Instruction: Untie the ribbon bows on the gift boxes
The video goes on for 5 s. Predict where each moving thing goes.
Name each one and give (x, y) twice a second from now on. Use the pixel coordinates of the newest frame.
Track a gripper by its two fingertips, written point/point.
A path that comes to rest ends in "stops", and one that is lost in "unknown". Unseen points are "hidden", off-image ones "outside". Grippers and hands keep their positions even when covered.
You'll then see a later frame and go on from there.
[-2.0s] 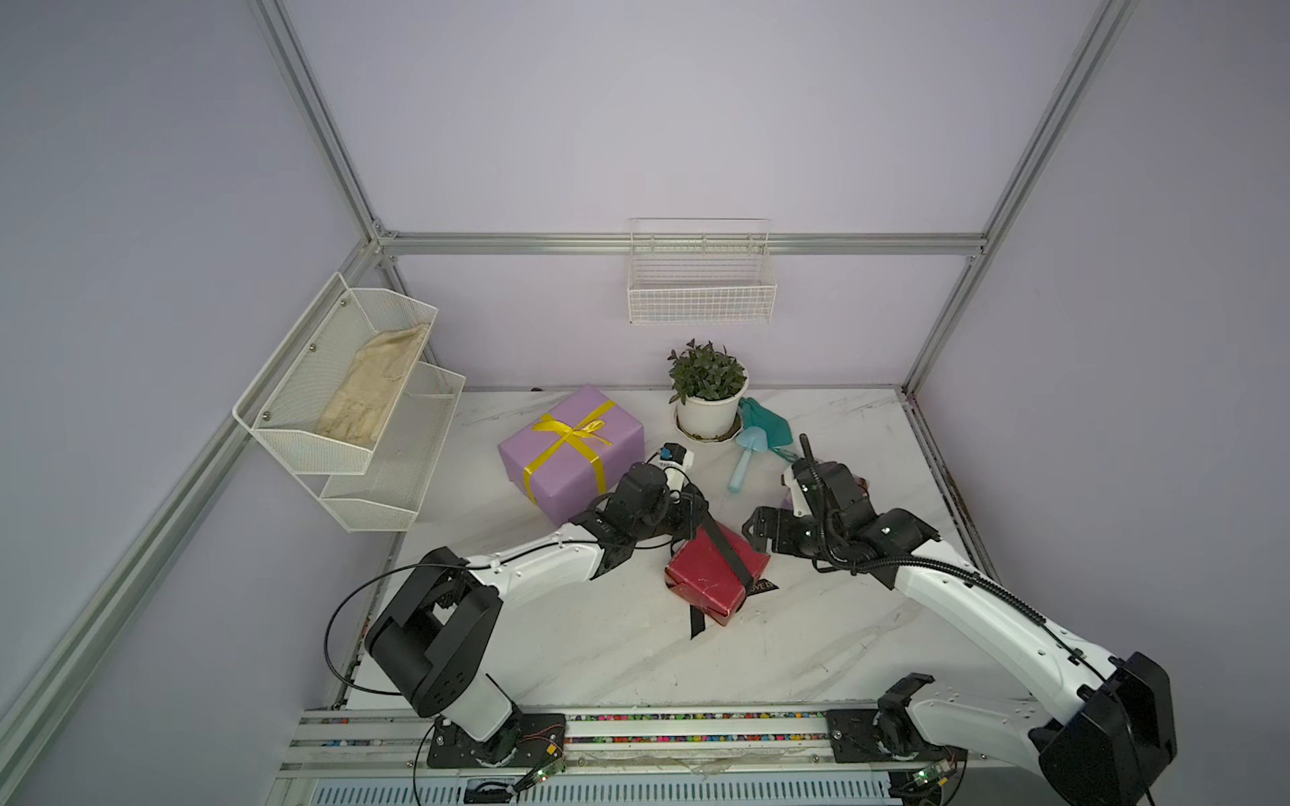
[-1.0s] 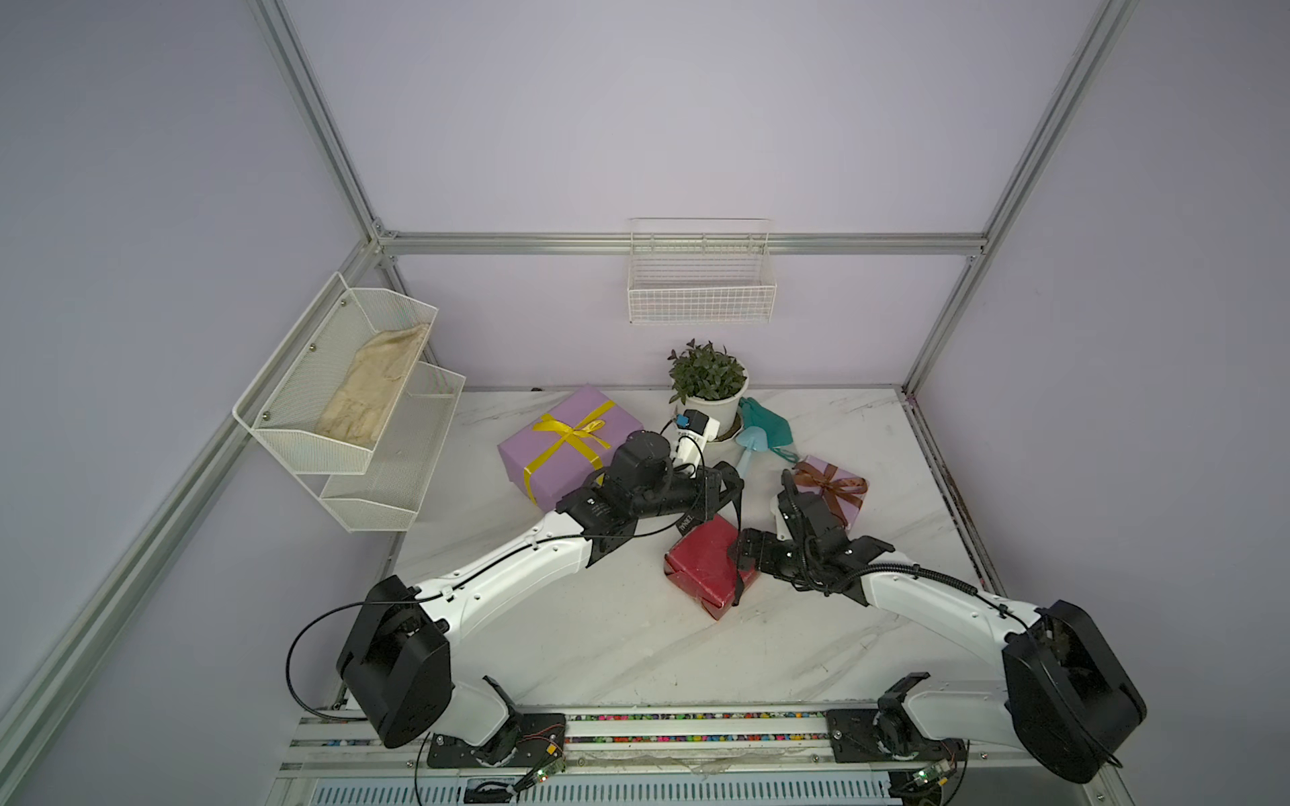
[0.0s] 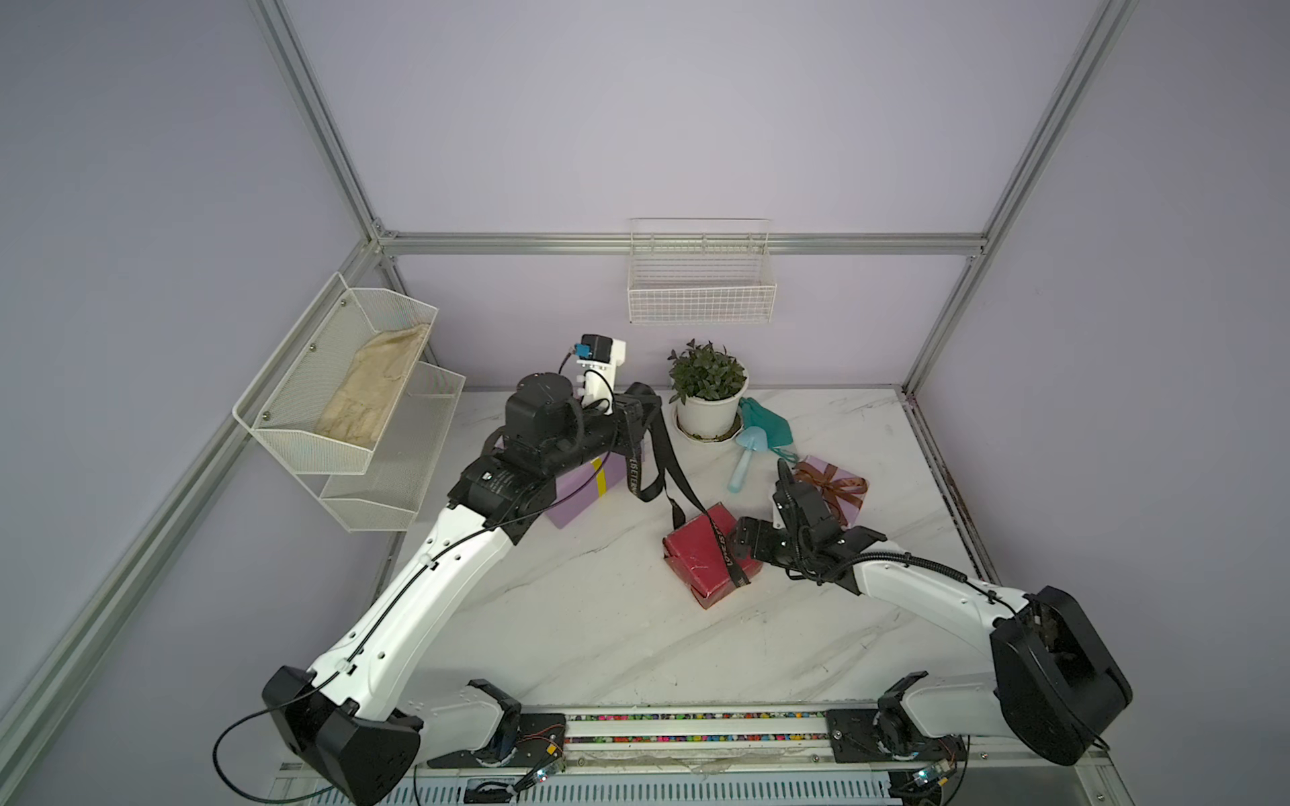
red gift box: (712, 556) (713, 554) (713, 554) (713, 554) (708, 547) (703, 540) (684, 482) (686, 466) (710, 467) (719, 469) (726, 473)
black ribbon: (669, 467) (552, 449) (524, 537) (518, 552) stops
large purple gift box: (572, 455) (572, 455) (572, 455) (572, 455) (572, 455) (572, 455) (572, 455) (578, 463) (628, 488) (633, 495) (628, 509)
yellow ribbon: (570, 437) (570, 437) (570, 437) (570, 437) (570, 437) (570, 437) (570, 437) (579, 445) (628, 471) (634, 481) (633, 496)
robot's left gripper: (662, 401)/(663, 402) (548, 388)/(550, 388) (513, 481)/(515, 480) (490, 548)/(539, 523) (512, 538)/(559, 514) (532, 458)/(575, 440) (529, 390)/(570, 379) (550, 412)/(586, 401) (585, 463)/(618, 454) (577, 471)/(615, 459) (585, 485)/(621, 472)
robot's right gripper: (729, 535)/(771, 547) (726, 532)/(768, 541) (724, 529)/(767, 537) (723, 509)/(764, 516) (719, 568)/(763, 572) (689, 567)/(725, 573) (665, 506)/(699, 512) (674, 492)/(707, 499) (693, 496)/(725, 503) (684, 506)/(711, 507) (666, 549)/(691, 547)

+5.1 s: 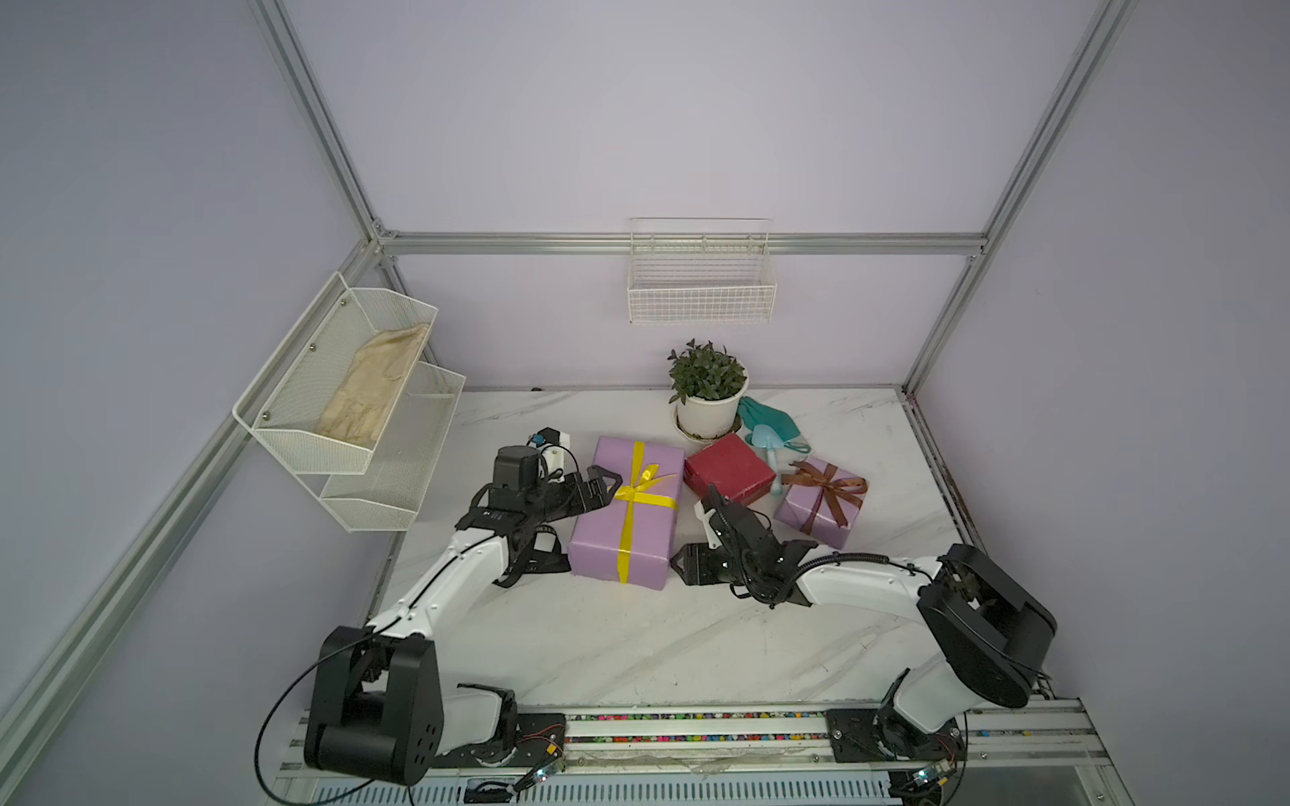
large purple gift box: (627, 512) (669, 558) stops
yellow ribbon: (633, 500) (677, 546) stops
robot's left gripper: (586, 492)/(622, 480) (622, 537)/(655, 525) (610, 515)/(649, 509) (603, 525)/(645, 521) (610, 516)/(645, 525) (629, 529)/(653, 546) (645, 529)/(646, 530) (611, 504)/(612, 504) (571, 482)/(573, 482) (545, 483)/(598, 482) (577, 544)/(627, 538)
robot's right gripper: (670, 563)/(695, 562) (718, 582)/(744, 583) (702, 531)/(727, 527) (688, 541)/(713, 527) (698, 537)/(700, 536) (694, 541)/(695, 540) (691, 543)/(693, 542) (721, 542)/(723, 542) (778, 546)/(780, 546) (746, 541)/(795, 540) (713, 493)/(757, 487)

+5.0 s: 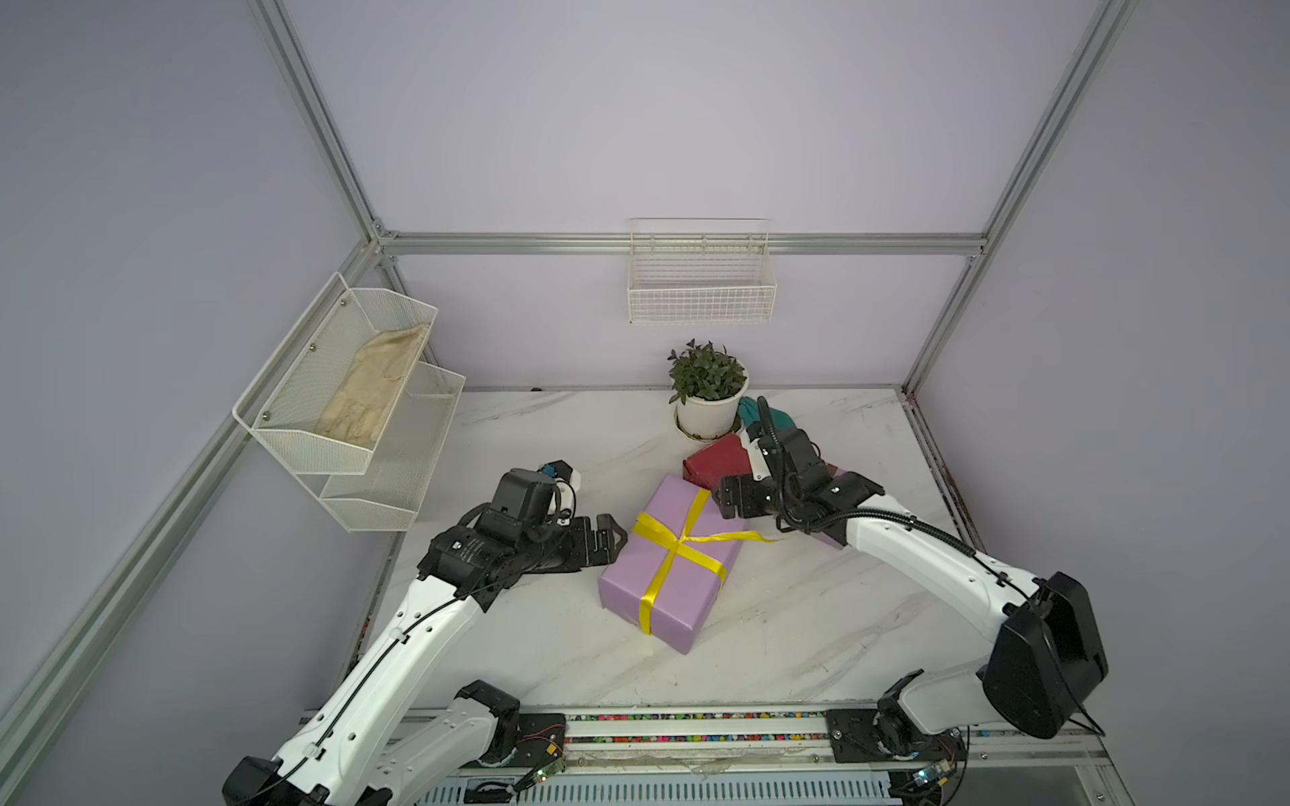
large purple gift box: (673, 560) (679, 562) (682, 545) (680, 534) stops
yellow ribbon: (681, 546) (681, 548) (686, 534) (687, 525) (683, 526) (683, 526) (683, 524) (677, 510) (674, 520) stops
robot's left gripper: (577, 544)/(627, 538) (613, 606)/(659, 594) (617, 553)/(664, 546) (591, 510)/(639, 517) (618, 480)/(654, 505) (633, 486)/(659, 508) (650, 499)/(651, 500) (612, 489)/(613, 489) (555, 493)/(557, 492) (517, 528)/(555, 504) (582, 495)/(616, 474)
robot's right gripper: (713, 493)/(757, 487) (695, 501)/(729, 494) (723, 534)/(756, 533) (744, 520)/(776, 519) (698, 511)/(723, 501) (693, 516)/(714, 504) (704, 514)/(706, 513) (747, 532)/(749, 531) (806, 561)/(809, 562) (760, 536)/(810, 547) (714, 526)/(752, 532)

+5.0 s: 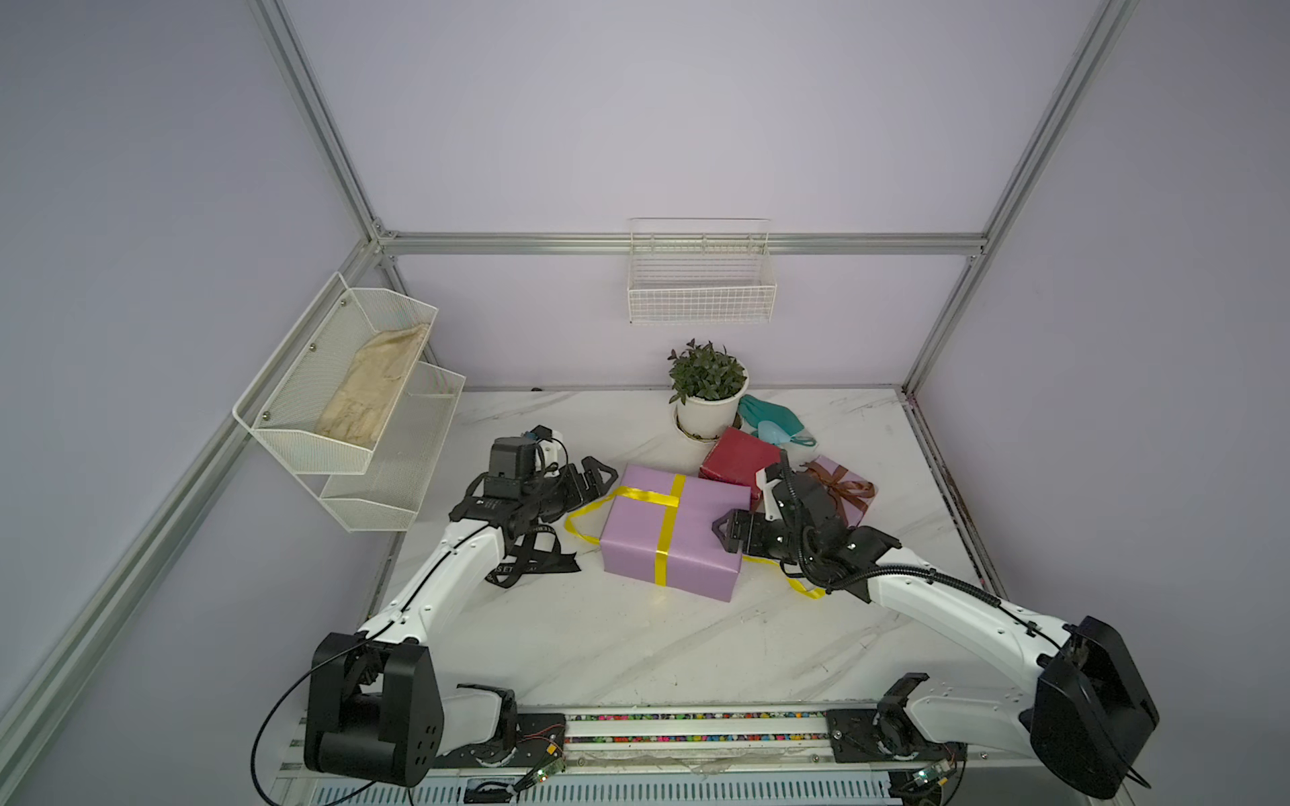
yellow ribbon: (671, 524) (686, 531) (695, 535) (695, 534) (695, 534) (695, 534) (695, 538) (693, 544) (693, 544) (688, 541) (683, 538)
robot's left gripper: (582, 495)/(616, 474) (628, 524)/(661, 505) (605, 519)/(644, 508) (627, 503)/(634, 502) (612, 487)/(640, 482) (632, 495)/(643, 492) (627, 494)/(628, 493) (543, 503)/(582, 484) (611, 531)/(648, 518) stops
robot's right gripper: (714, 526)/(752, 532) (723, 505)/(758, 515) (748, 486)/(786, 493) (750, 499)/(781, 503) (718, 505)/(746, 507) (683, 517)/(709, 516) (687, 513)/(714, 513) (684, 512)/(710, 511) (676, 518)/(700, 516) (684, 521)/(690, 520) (668, 514)/(670, 514)

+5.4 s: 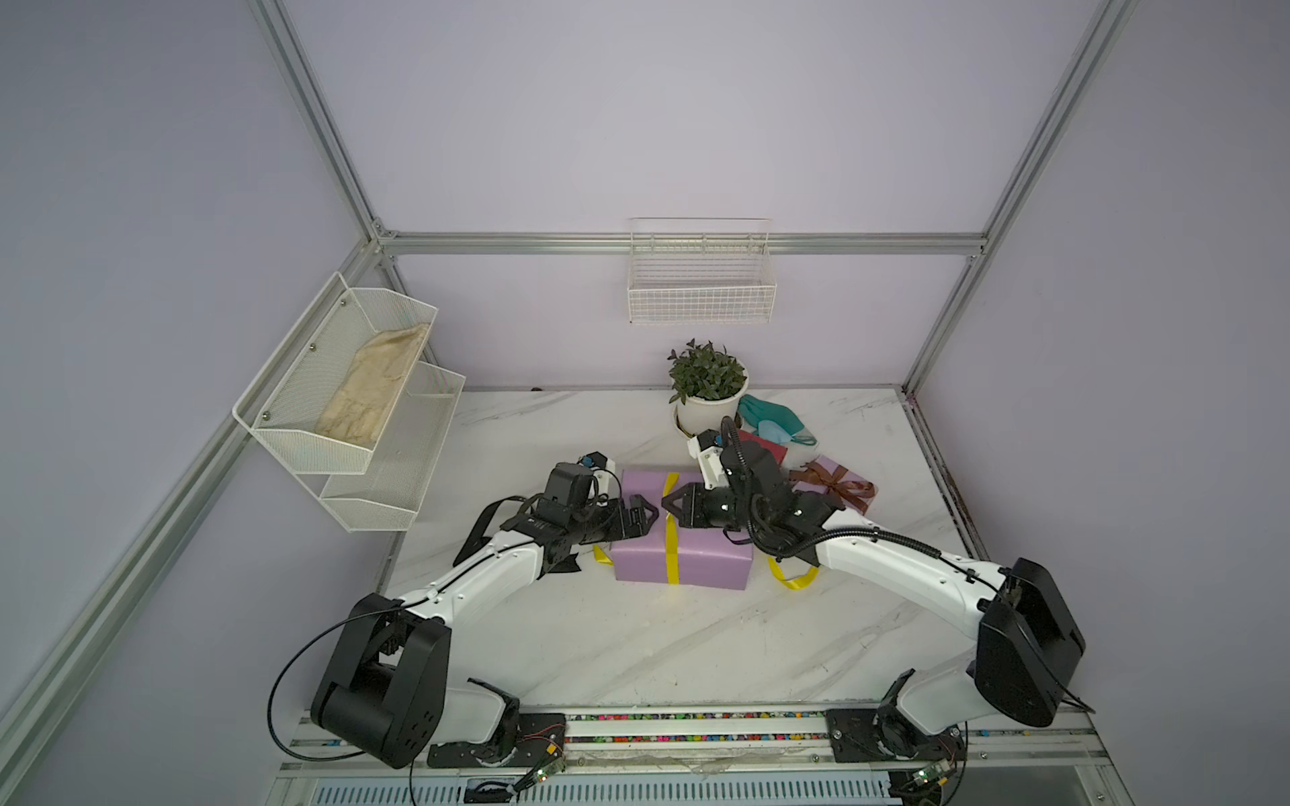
yellow ribbon: (679, 536) (678, 523) (677, 513) (676, 507) (676, 501) (677, 498) (679, 498) (679, 498) (677, 502) stops
robot's left gripper: (617, 521)/(657, 514) (610, 521)/(653, 515) (606, 526)/(650, 521) (607, 525)/(651, 519) (608, 524)/(651, 518) (620, 519)/(664, 516) (613, 486)/(659, 501) (659, 483)/(693, 514) (660, 450)/(697, 483) (671, 460)/(701, 490) (672, 443)/(707, 476)
robot's right gripper: (661, 503)/(663, 503) (668, 457)/(670, 457) (669, 422)/(671, 422) (671, 395)/(673, 394) (676, 368)/(677, 368) (668, 357)/(670, 356) (683, 359)/(684, 358) (680, 360)/(682, 360) (685, 399)/(686, 398) (706, 412)/(707, 412) (684, 441)/(685, 441)

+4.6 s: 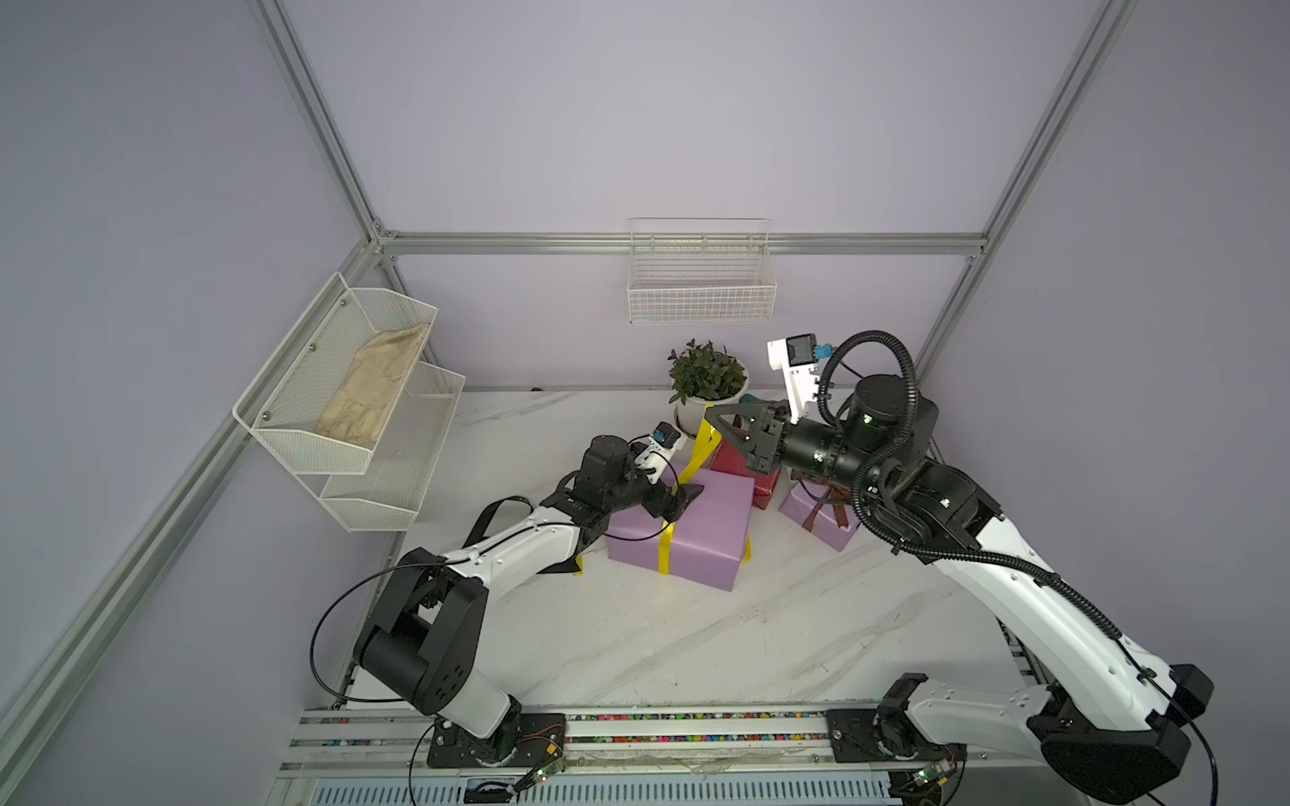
robot's left gripper: (670, 456)/(702, 488) (673, 442)/(708, 475) (689, 445)/(705, 460) (698, 464)/(699, 465) (702, 477)/(703, 478) (705, 489)/(706, 490) (708, 461)/(708, 461) (713, 426)/(714, 426) stops
robot's right gripper: (707, 414)/(708, 413) (679, 448)/(680, 448) (689, 437)/(690, 437) (725, 401)/(726, 401) (726, 390)/(727, 391) (721, 437)/(765, 445) (734, 500)/(773, 509) (718, 504)/(755, 514) (728, 469)/(767, 459) (689, 495)/(707, 459) (648, 525)/(661, 481)

